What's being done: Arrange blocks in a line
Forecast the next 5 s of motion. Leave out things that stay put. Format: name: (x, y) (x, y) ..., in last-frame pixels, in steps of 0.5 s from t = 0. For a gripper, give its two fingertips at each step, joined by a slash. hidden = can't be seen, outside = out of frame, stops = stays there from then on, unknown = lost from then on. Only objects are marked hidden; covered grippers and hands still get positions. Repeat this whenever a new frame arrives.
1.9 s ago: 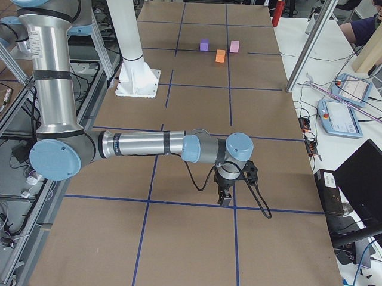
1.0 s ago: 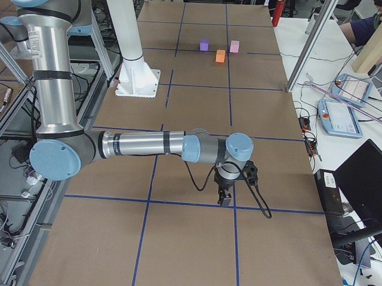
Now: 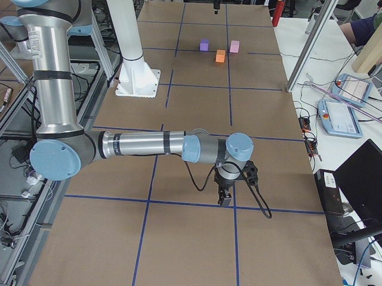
orange block: (220, 56) (220, 56) (220, 56) (220, 56) (220, 56) (220, 56) (220, 56) (221, 56) (221, 55) (222, 54) (222, 47)
robot's left gripper: (216, 13)/(213, 17) (220, 25)/(218, 30) (218, 41)/(217, 46) (216, 48)/(216, 54) (216, 50)/(216, 56) (216, 51)/(216, 58) (216, 53)/(216, 59) (217, 55)/(217, 61) (217, 56)/(217, 62) (219, 55)/(219, 59) (223, 40)/(223, 44)

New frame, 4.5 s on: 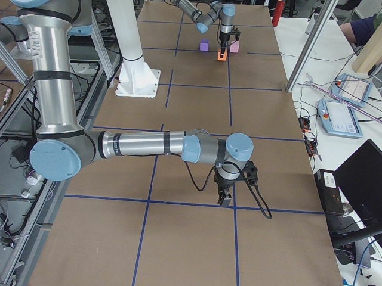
orange block: (222, 55) (222, 47) (223, 39) (222, 39) (220, 43) stops
robot's left gripper: (219, 56)/(218, 59) (223, 41)/(223, 45) (220, 37)/(219, 41) (219, 40)/(218, 44) (216, 44)/(216, 48) (216, 45)/(216, 49) (216, 46)/(216, 50) (216, 46)/(216, 50) (217, 44)/(216, 50) (217, 43)/(216, 49) (219, 39)/(219, 45)

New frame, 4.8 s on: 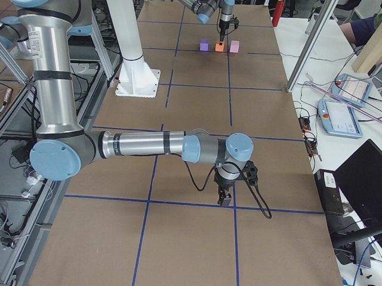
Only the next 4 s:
robot's left gripper: (218, 41)/(217, 47) (220, 36)/(220, 42) (225, 25)/(224, 31) (227, 11)/(225, 16) (220, 4)/(218, 9) outside/(218, 1) outside stops

